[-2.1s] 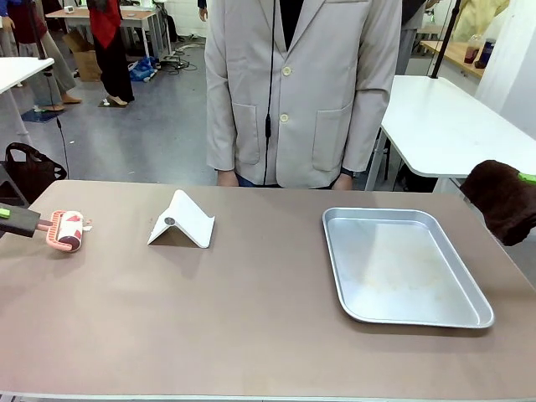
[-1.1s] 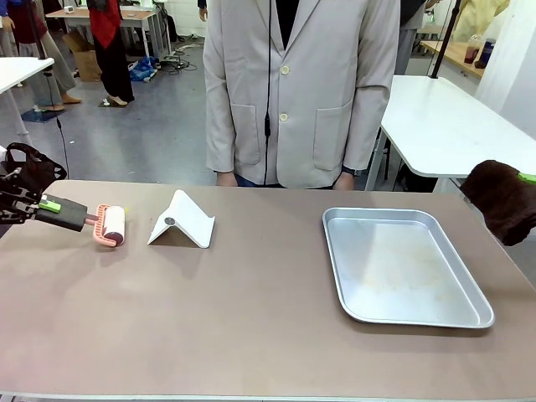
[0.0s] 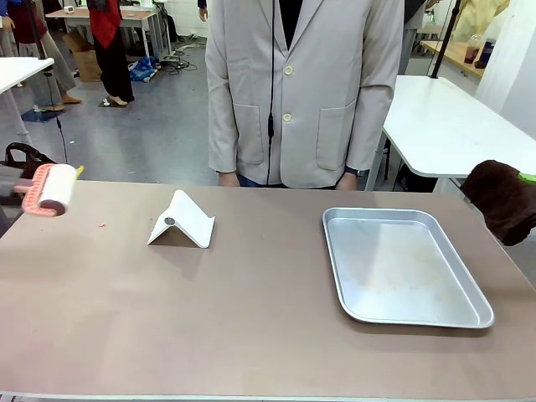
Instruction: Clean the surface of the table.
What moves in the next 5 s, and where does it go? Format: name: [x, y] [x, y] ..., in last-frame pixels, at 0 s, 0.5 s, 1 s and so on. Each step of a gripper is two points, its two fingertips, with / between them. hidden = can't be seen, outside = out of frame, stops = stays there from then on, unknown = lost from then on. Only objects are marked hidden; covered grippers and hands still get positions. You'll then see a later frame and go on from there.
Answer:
pink lint roller with black handle: [28, 187] [9, 200] [2, 202] [7, 203] [30, 208] [46, 214] [59, 216] [77, 214] [80, 200] [40, 181] [13, 208]
yellow paper scrap: [80, 171] [41, 183] [28, 183] [43, 185] [76, 197] [91, 206] hidden hidden [103, 182] [65, 160] [30, 180]
robot's left gripper: outside outside outside outside outside [15, 205]/[12, 212] [30, 208]/[26, 215] [54, 207]/[51, 214] [60, 197]/[57, 204] outside outside

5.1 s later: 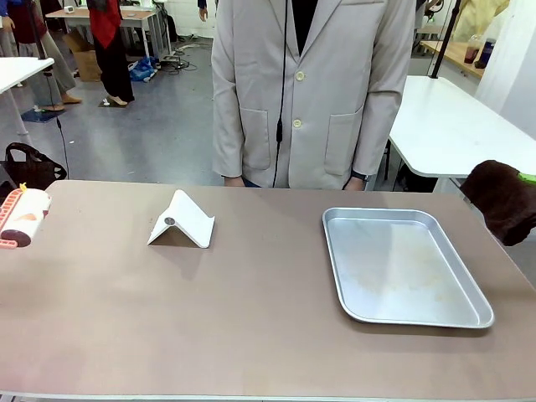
pink lint roller with black handle: [8, 216] [12, 212] [12, 212] [19, 203] [54, 158] [124, 139] [184, 168] [199, 193] [199, 198] [196, 203] [191, 210]
dark brown cloth: [504, 200] [504, 200] [504, 200] [490, 199] [417, 191] [317, 217] [296, 234] [296, 238] [299, 238] [296, 245] [294, 250]
yellow paper scrap: [23, 187] [28, 183] [28, 183] [38, 175] [89, 138] [159, 122] [212, 158] [223, 185] [221, 190] [216, 195] [211, 202]
robot's left gripper: outside outside outside outside [17, 145]/[18, 154] [102, 119]/[98, 128] [175, 149]/[168, 154] [190, 178]/[182, 182] [190, 179]/[182, 183] [185, 185]/[177, 189] [181, 192]/[173, 196]
robot's right gripper: [517, 186]/[520, 180] [517, 186]/[520, 180] [517, 186]/[520, 180] [514, 184]/[518, 178] [415, 174]/[416, 168] [317, 204]/[315, 200] [295, 223]/[292, 220] [297, 225]/[295, 221] [298, 225]/[295, 222] [297, 233]/[294, 229] [295, 240]/[293, 237]

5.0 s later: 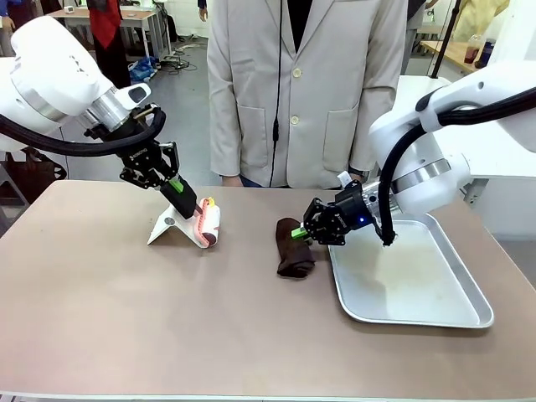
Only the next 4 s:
robot's left gripper: [181, 192]/[173, 196] [180, 192]/[172, 196] [178, 191]/[170, 195] [181, 188]/[163, 197] [176, 188]/[155, 199] [162, 175]/[130, 192] [121, 147]/[97, 175] [48, 164]/[43, 201] [20, 178]/[32, 220]
robot's right gripper: [295, 240]/[293, 237] [294, 240]/[292, 237] [294, 242]/[291, 239] [296, 246]/[288, 236] [302, 252]/[286, 231] [302, 251]/[284, 225] [323, 238]/[302, 211] [367, 227]/[356, 188] [430, 224]/[436, 177]

